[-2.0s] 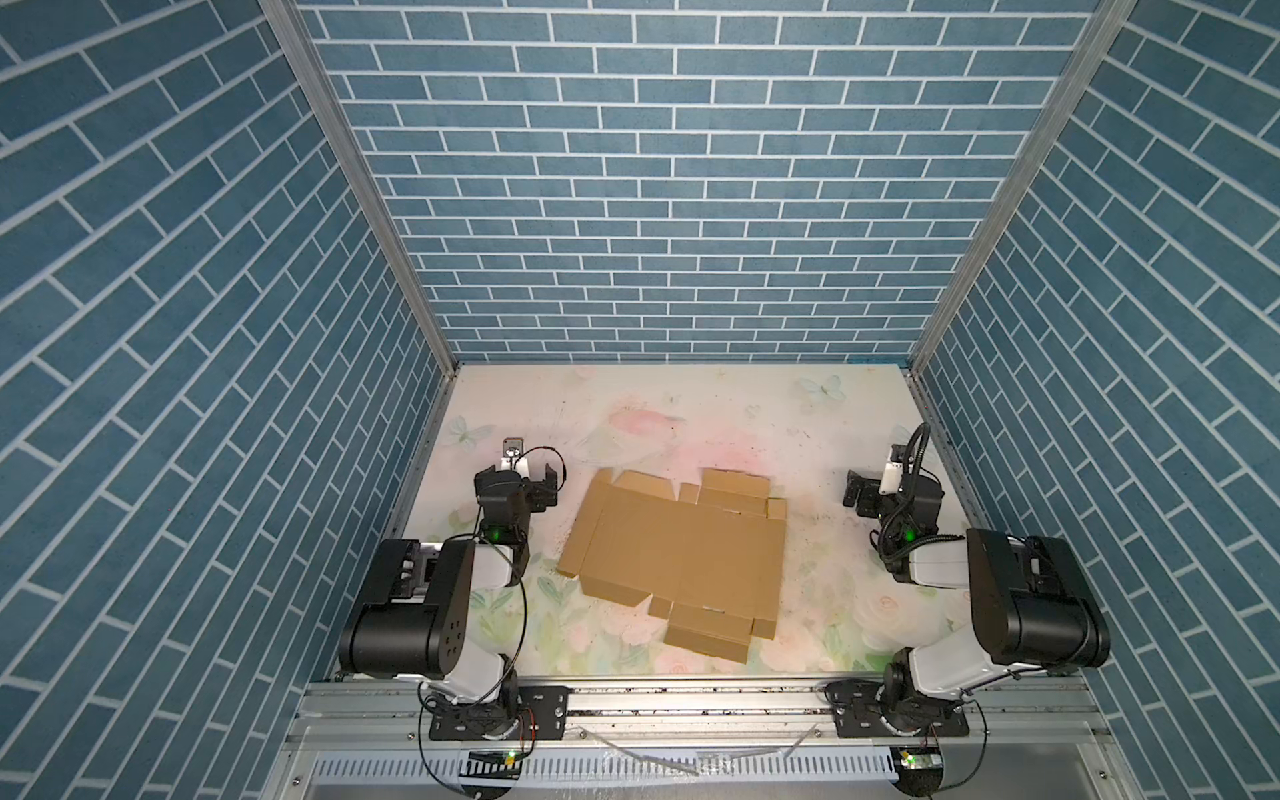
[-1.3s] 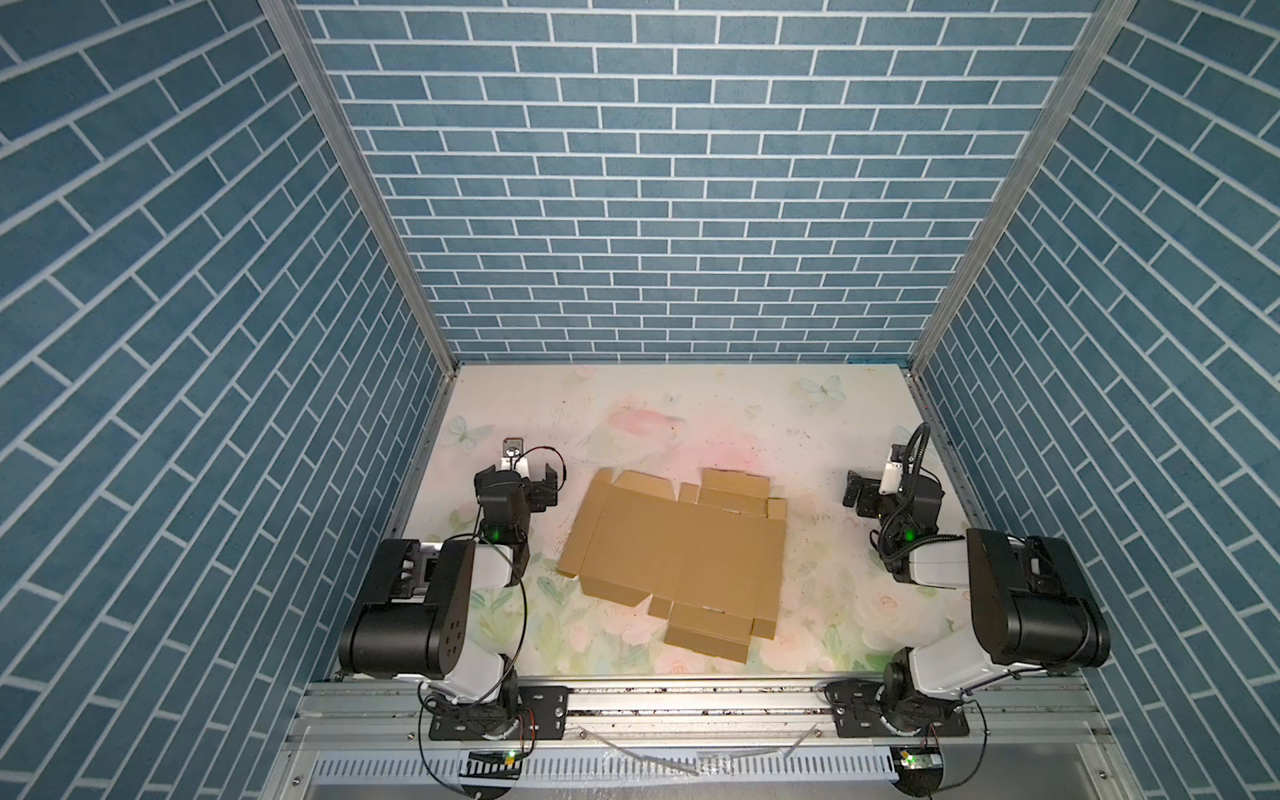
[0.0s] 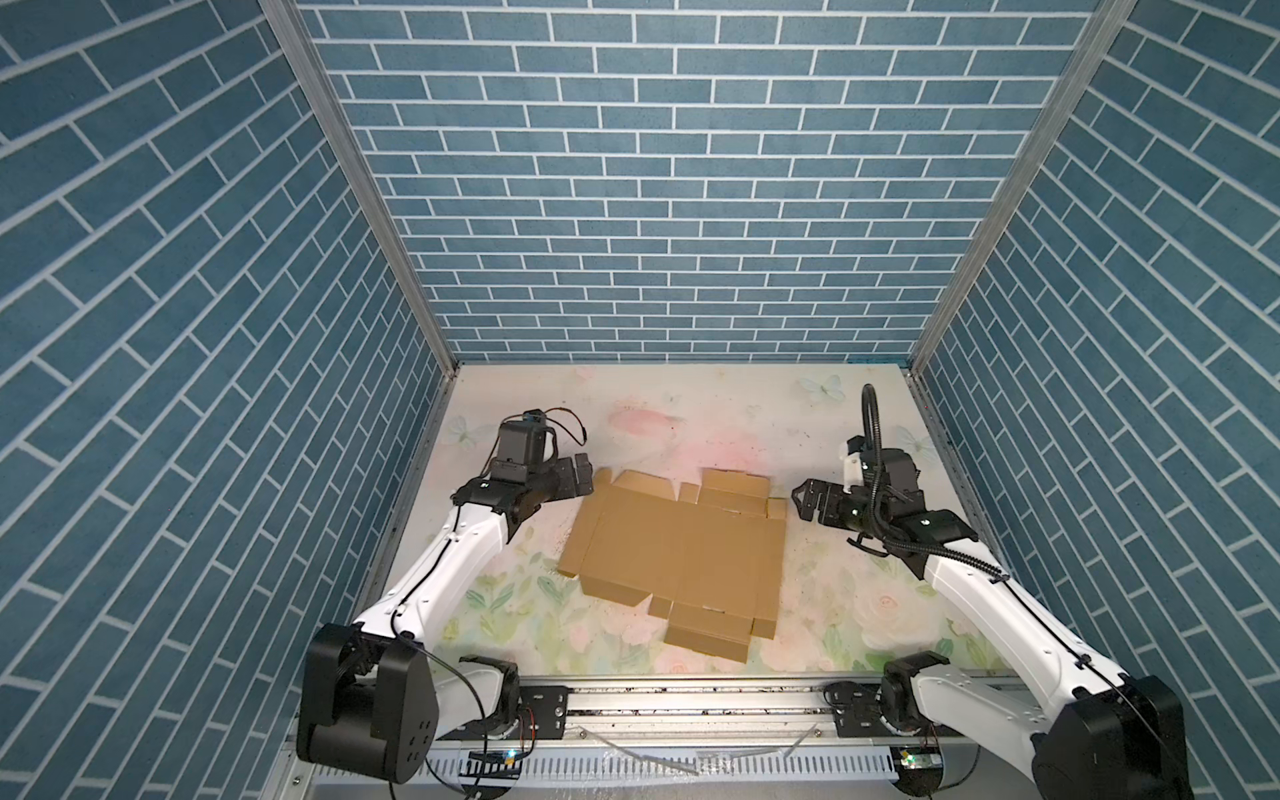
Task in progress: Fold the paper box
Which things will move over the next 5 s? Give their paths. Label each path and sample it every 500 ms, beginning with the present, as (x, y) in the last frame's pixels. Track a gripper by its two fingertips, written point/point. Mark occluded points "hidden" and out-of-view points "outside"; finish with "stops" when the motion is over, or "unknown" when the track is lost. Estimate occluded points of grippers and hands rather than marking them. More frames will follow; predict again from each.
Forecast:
brown cardboard box blank: (680, 556) (680, 556) (680, 556) (678, 556) (675, 556) (671, 553) (667, 539) (668, 519) stops
robot's left gripper: (543, 477)/(591, 469) (576, 502)/(624, 499) (607, 518)/(636, 517) (627, 536)/(645, 537) (635, 542)/(651, 542) (637, 541)/(653, 542) (642, 496)/(660, 498) (638, 421)/(661, 428) (660, 404)/(678, 412) (668, 417)/(681, 423) (672, 426)/(676, 427)
robot's right gripper: (796, 493)/(840, 504) (787, 539)/(810, 545) (774, 557)/(791, 565) (761, 556)/(776, 563) (761, 563)/(768, 567) (758, 555)/(760, 556) (750, 523)/(752, 524) (750, 481)/(751, 481) (742, 474)/(742, 473) (739, 463)/(740, 463) (738, 461)/(739, 461)

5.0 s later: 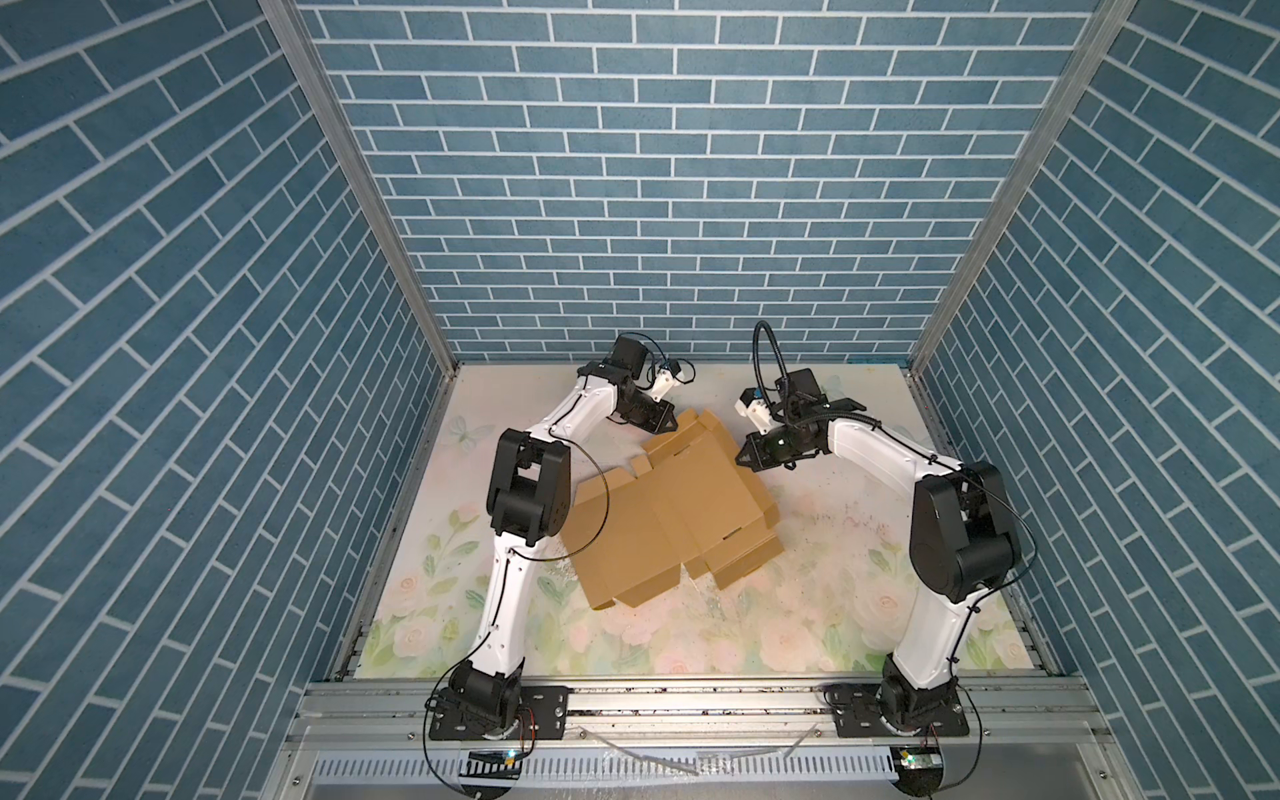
brown cardboard box blank: (670, 510) (681, 505) (698, 486) (704, 488) (704, 488) (704, 488) (704, 488) (701, 492) (702, 491) (705, 485) (709, 482)
robot's left gripper: (672, 426)/(676, 427) (649, 424)/(650, 424) (628, 435)/(629, 435) (616, 448)/(628, 444) (616, 438)/(632, 433) (611, 452)/(626, 448) (618, 443)/(624, 442) (622, 442)/(623, 442) (617, 443)/(618, 443) (624, 433)/(624, 433) (627, 435)/(628, 435)
robot's right gripper: (738, 461)/(739, 461) (742, 447)/(766, 442) (767, 419)/(791, 421) (763, 440)/(783, 444) (744, 447)/(765, 451) (738, 454)/(760, 460) (729, 458)/(749, 465) (722, 444)/(741, 456) (722, 414)/(742, 438) (716, 403)/(729, 433) (716, 388)/(727, 418)

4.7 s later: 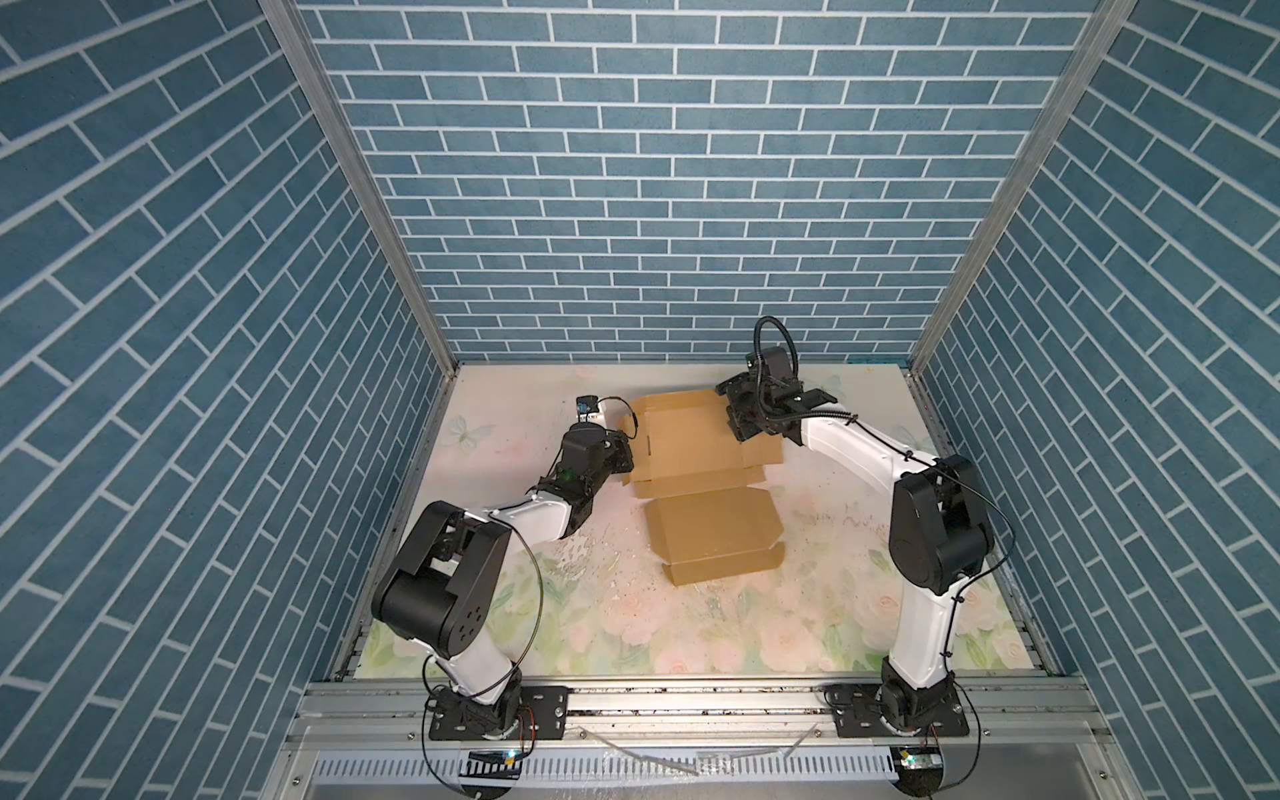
brown cardboard box blank: (706, 482) (711, 482) (710, 479) (713, 474) (717, 470) (727, 470) stops
robot's left gripper: (621, 434)/(623, 434) (630, 437)/(631, 437) (629, 433)/(631, 433) (630, 433)/(631, 433) (632, 433)/(633, 433) (617, 445)/(633, 444) (605, 477)/(631, 479) (608, 487)/(637, 488) (606, 483)/(642, 484) (624, 461)/(657, 464) (634, 460)/(661, 466)
robot's right gripper: (716, 390)/(728, 420) (715, 384)/(725, 415) (711, 385)/(718, 409) (710, 384)/(712, 395) (708, 388)/(708, 389) (705, 395)/(705, 396) (703, 403)/(703, 403) (700, 400)/(700, 401) (697, 405)/(698, 406) stops

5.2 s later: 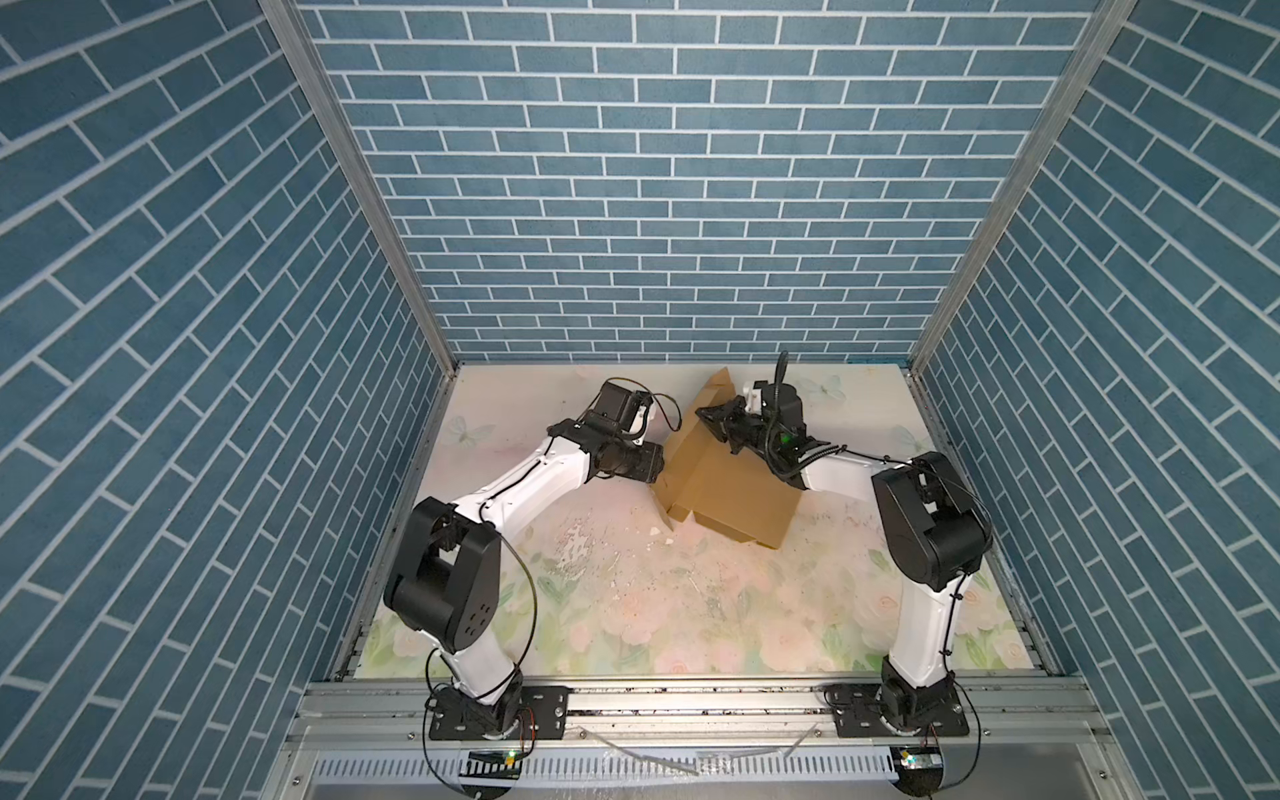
robot's left gripper: (636, 461)/(662, 466) (636, 465)/(661, 471) (610, 467)/(647, 469) (628, 528)/(675, 522) (665, 537)/(711, 528) (672, 540)/(717, 528) (671, 536)/(717, 522) (652, 539)/(696, 526) (629, 504)/(676, 500) (621, 479)/(659, 486) (650, 512)/(696, 509)

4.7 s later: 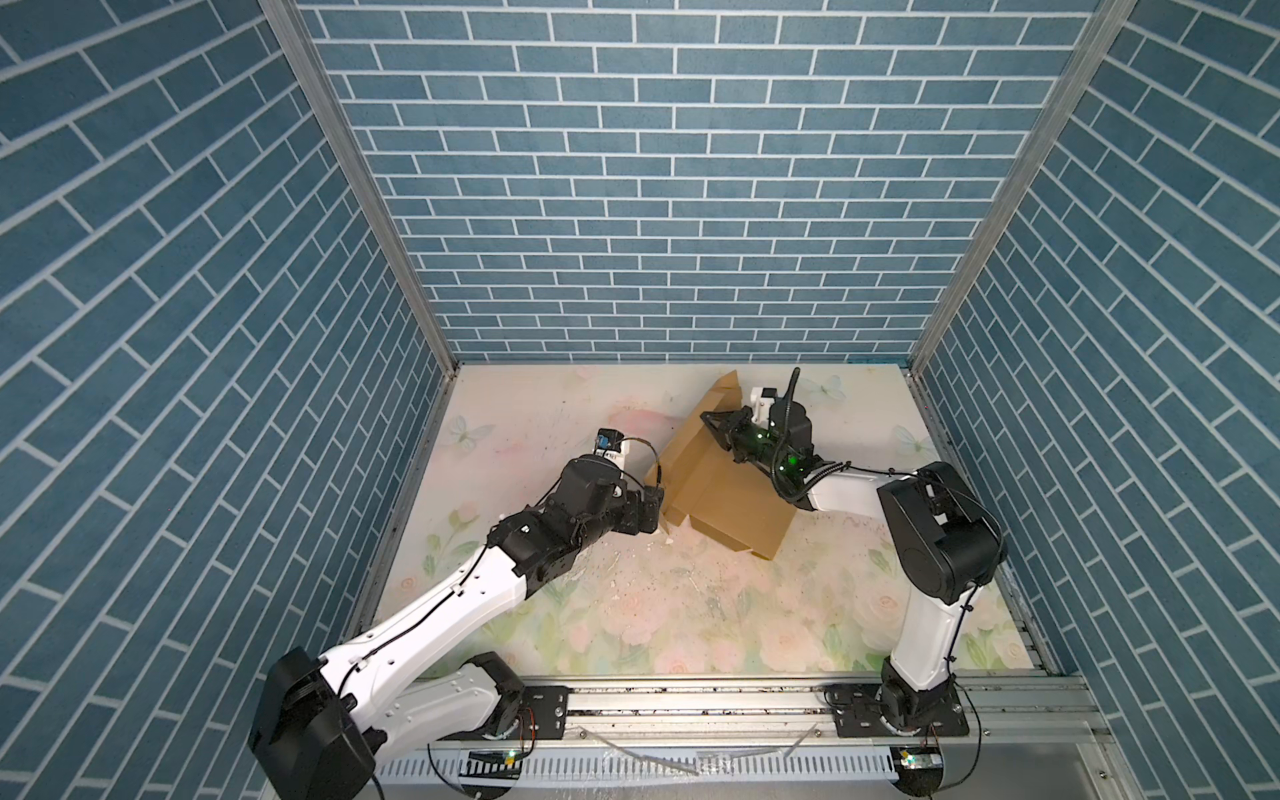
robot's left gripper: (614, 485)/(662, 493) (677, 515)/(722, 509) (685, 513)/(728, 509) (668, 523)/(712, 517) (666, 532)/(708, 524) (672, 520)/(712, 510) (676, 506)/(716, 496) (681, 494)/(722, 485) (675, 494)/(718, 488) (627, 486)/(675, 485) (583, 516)/(629, 516)

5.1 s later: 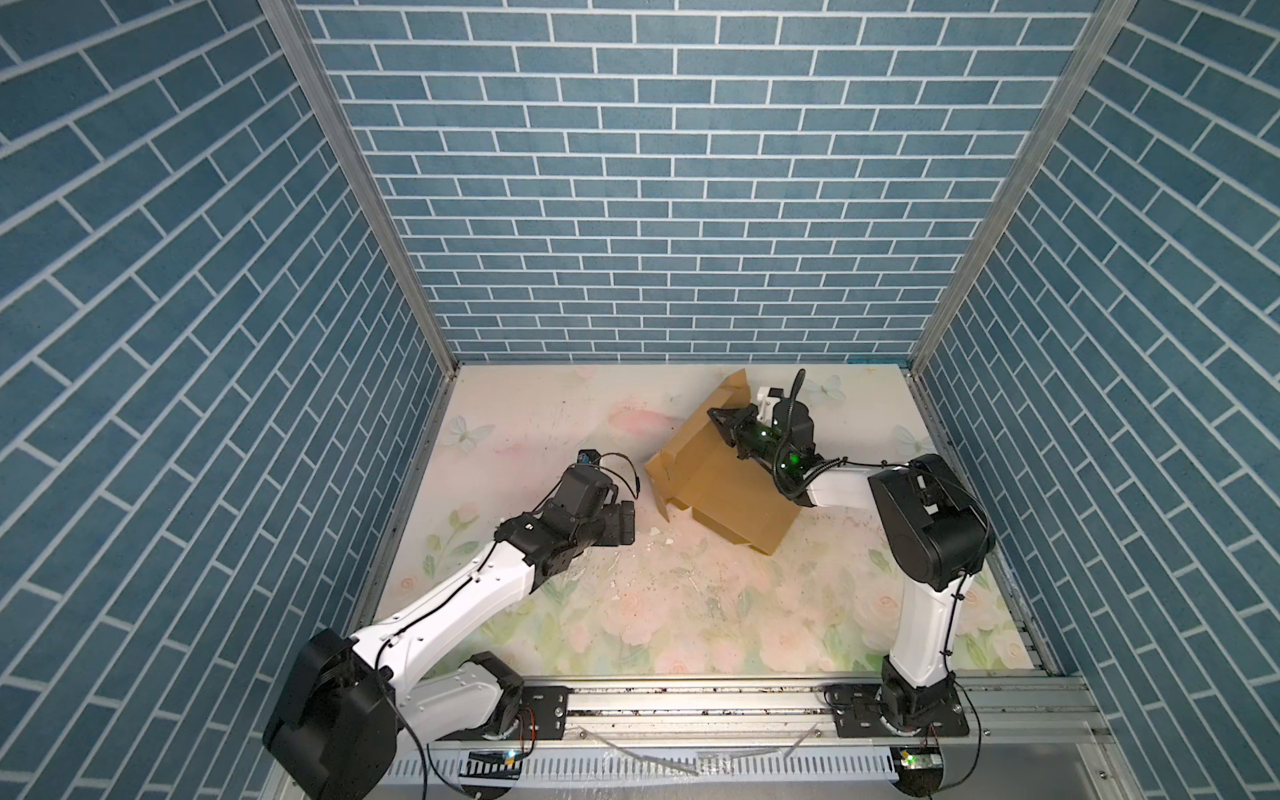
brown cardboard box blank: (730, 468) (732, 470) (737, 472) (739, 472) (742, 470) (749, 475) (755, 476) (758, 476) (760, 476) (758, 484) (757, 487)
robot's left gripper: (588, 513)/(633, 514) (616, 499)/(650, 504) (639, 486)/(660, 492) (658, 479)/(677, 486) (670, 482)/(688, 491) (676, 487)/(701, 498) (681, 489)/(711, 499) (696, 484)/(722, 489) (689, 481)/(717, 484) (686, 481)/(712, 484) (685, 480)/(702, 481)
robot's right gripper: (708, 412)/(708, 412) (711, 410)/(711, 410) (716, 412)/(716, 413) (717, 415)/(717, 416) (718, 415)/(718, 416) (721, 416)/(721, 416) (725, 418)/(725, 418) (728, 413)/(728, 414) (730, 414)/(730, 414) (741, 428)/(741, 429) (745, 431)/(745, 431)

